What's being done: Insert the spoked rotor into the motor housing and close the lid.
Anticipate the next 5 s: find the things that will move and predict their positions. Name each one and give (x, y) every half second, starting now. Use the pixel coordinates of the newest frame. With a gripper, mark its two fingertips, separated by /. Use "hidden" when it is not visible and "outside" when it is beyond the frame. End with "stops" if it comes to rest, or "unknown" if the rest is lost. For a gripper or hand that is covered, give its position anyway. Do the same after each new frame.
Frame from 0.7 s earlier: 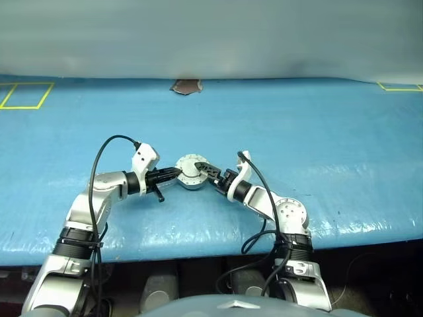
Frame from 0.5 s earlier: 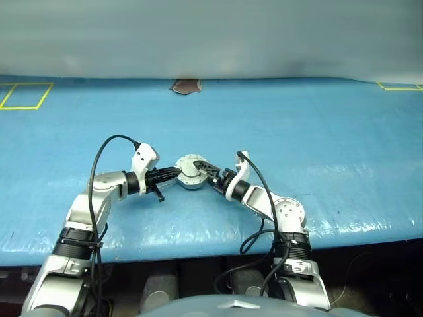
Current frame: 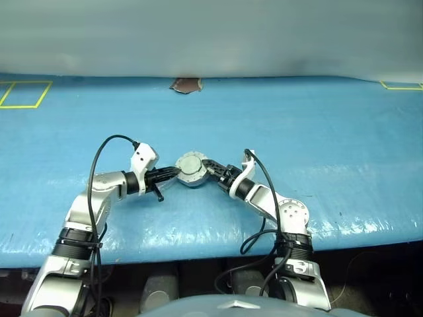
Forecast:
round silver motor housing with lid: (192, 168) (200, 162) (205, 150) (199, 138) (187, 141) (189, 143) (189, 145) (135, 138) (129, 141) stops
left gripper: (181, 170)/(177, 174) (173, 156)/(169, 161) (170, 146)/(167, 152) (179, 143)/(176, 152) (190, 135)/(187, 150) (188, 133)/(185, 147) (187, 135)/(184, 149) (130, 127)/(132, 139) (122, 124)/(124, 138) (128, 116)/(120, 125) (134, 108)/(116, 112)
right gripper: (202, 161)/(202, 172) (212, 155)/(211, 166) (218, 144)/(217, 156) (214, 132)/(213, 144) (202, 134)/(202, 146) (202, 137)/(202, 148) (204, 131)/(206, 145) (217, 125)/(218, 135) (217, 128)/(219, 137) (206, 143)/(215, 143) (195, 157)/(211, 149)

